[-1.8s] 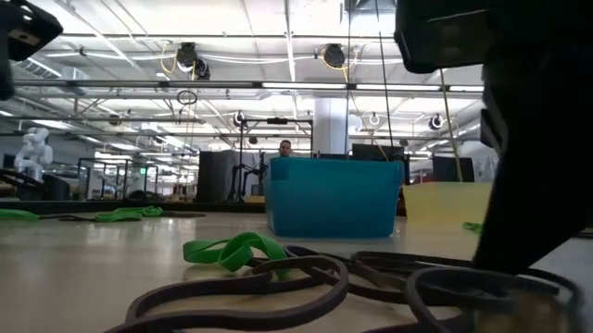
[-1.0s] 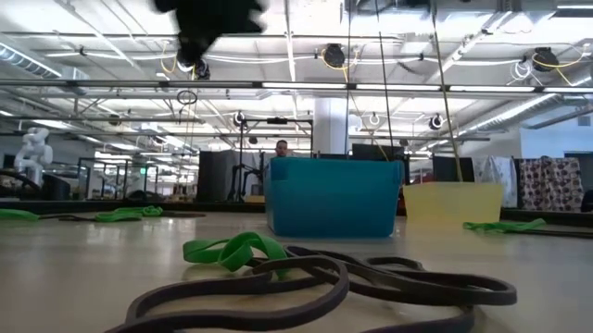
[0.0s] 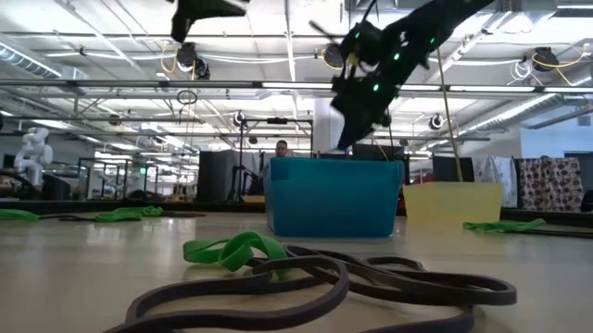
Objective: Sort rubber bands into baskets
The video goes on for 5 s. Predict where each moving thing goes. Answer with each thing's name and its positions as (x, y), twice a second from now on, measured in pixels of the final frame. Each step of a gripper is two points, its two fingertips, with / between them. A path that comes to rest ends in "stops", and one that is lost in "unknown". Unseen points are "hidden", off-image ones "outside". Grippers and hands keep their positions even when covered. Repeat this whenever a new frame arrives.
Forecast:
dark brown rubber band: hidden hidden hidden hidden hidden hidden hidden hidden (478, 114) (378, 86) (388, 70)
robot's left gripper: (246, 12)/outside (226, 38)/(229, 28) (223, 45)/(224, 36) (221, 57)/(223, 50) (244, 71)/(247, 65) (259, 61)/(262, 53) (259, 61)/(262, 53) (263, 57)/(266, 48) (263, 55)/(266, 45) (262, 57)/(265, 47) (259, 63)/(263, 53)
robot's right gripper: (338, 150)/(338, 150) (328, 162)/(334, 163) (376, 126)/(385, 134) (483, 125)/(489, 138) outside outside outside outside (442, 60)/(442, 60) (374, 19)/(374, 19) outside

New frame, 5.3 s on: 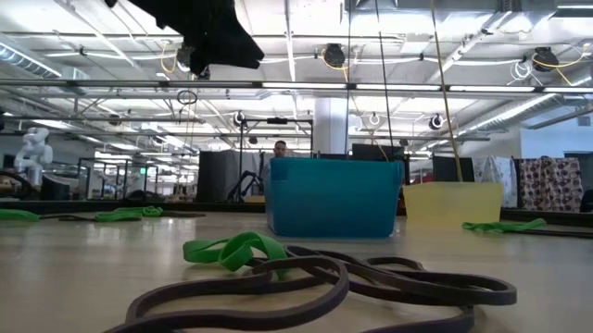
robot's left gripper: (259, 65)/(263, 57) (259, 68)/(263, 60) (259, 69)/(263, 61) (259, 69)/(263, 61) (259, 68)/(263, 61) (260, 73)/(264, 65) stops

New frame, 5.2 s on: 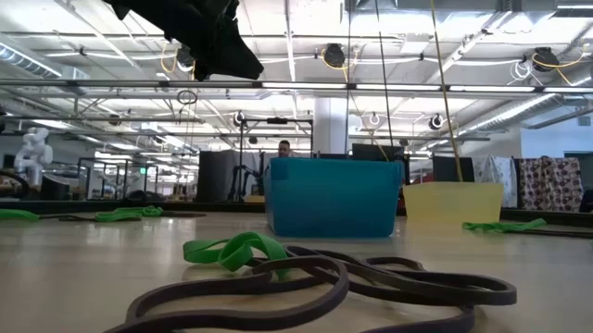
dark brown rubber band: hidden hidden (358, 125) (345, 159) (346, 160) hidden hidden hidden hidden hidden hidden
dark brown rubber band: (421, 281) (421, 281) (421, 281) (421, 281) (421, 281) (421, 281) (421, 281) (421, 281) (421, 281) (421, 281) (475, 181)
robot's left gripper: (259, 76)/(262, 70) (244, 91)/(248, 85) (183, 115)/(188, 110) (184, 115)/(190, 110) (203, 103)/(209, 97) (195, 108)/(201, 102) (144, 147)/(148, 145) (143, 180)/(142, 178) (152, 177)/(149, 175) (165, 173)/(161, 170) (164, 173)/(159, 170)
robot's right gripper: outside (413, 32)/(413, 32) (342, 96)/(342, 96) (338, 150)/(338, 150) (338, 144)/(345, 149) (339, 116)/(346, 122) (304, 49)/(305, 63) (384, 5)/(366, 32) outside/(489, 10) (568, 277)/(448, 268) (494, 307)/(481, 305)

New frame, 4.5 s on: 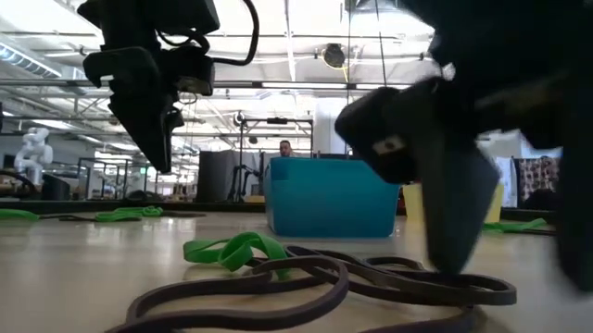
dark brown rubber band: (421, 281) (475, 181) (528, 81) (308, 2) (343, 102) (325, 158) hidden hidden hidden hidden hidden
robot's left gripper: (165, 173)/(161, 170) (164, 173)/(159, 170) (172, 171)/(166, 168) (187, 165)/(182, 162) (195, 160)/(192, 155) (230, 90)/(233, 83) (230, 82)/(235, 76) (203, 118)/(210, 115) (164, 180)/(170, 183) (137, 201)/(143, 204) (132, 213)/(138, 216)
robot's right gripper: (568, 277)/(448, 268) (494, 307)/(481, 305) outside outside (330, 82)/(330, 82) (327, 153)/(327, 153) (316, 168)/(319, 169) (299, 124)/(304, 133) (287, 84)/(291, 99) stops

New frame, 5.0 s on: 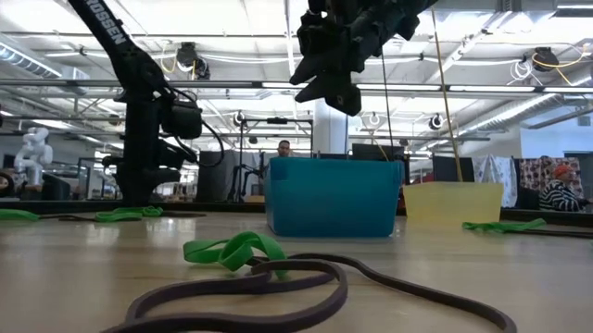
dark brown rubber band: (159, 214) (159, 214) (206, 172) (225, 135) (246, 114) (248, 105) (255, 102) (252, 103) (284, 116) (316, 130) (321, 144)
robot's left gripper: (132, 213)/(138, 216) (143, 213)/(143, 213) (212, 156)/(213, 155) (246, 101)/(247, 100) (257, 71)/(257, 70) (256, 59)/(256, 57) (255, 56)/(255, 55) (256, 55)/(256, 54) (259, 62)/(261, 38) (196, 81)/(202, 64) (182, 83)/(189, 68)
robot's right gripper: (291, 84)/(295, 99) (291, 76)/(295, 93) (277, 65)/(281, 82) (252, 49)/(256, 59) (255, 44)/(255, 54) (267, 64)/(265, 70) (261, 52)/(257, 56) (259, 54)/(259, 54) (274, 51)/(274, 51) (306, 95)/(306, 95) (316, 133)/(316, 133)

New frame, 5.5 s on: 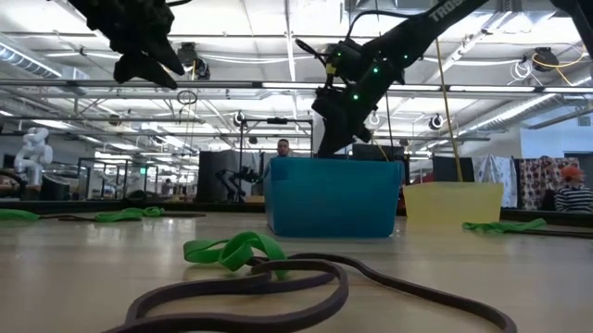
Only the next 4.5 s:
robot's left gripper: (176, 87)/(183, 73) (178, 83)/(180, 70) (202, 88)/(200, 74) (211, 101)/(204, 83) (249, 96)/(245, 74) (247, 107)/(243, 84) (249, 110)/(248, 89) (263, 95)/(263, 72) (262, 96)/(263, 72) (259, 100)/(262, 76)
robot's right gripper: (318, 157)/(319, 157) (337, 141)/(345, 144) (437, 104)/(442, 113) outside outside outside outside outside (572, 22)/(572, 22) (394, 20)/(394, 20)

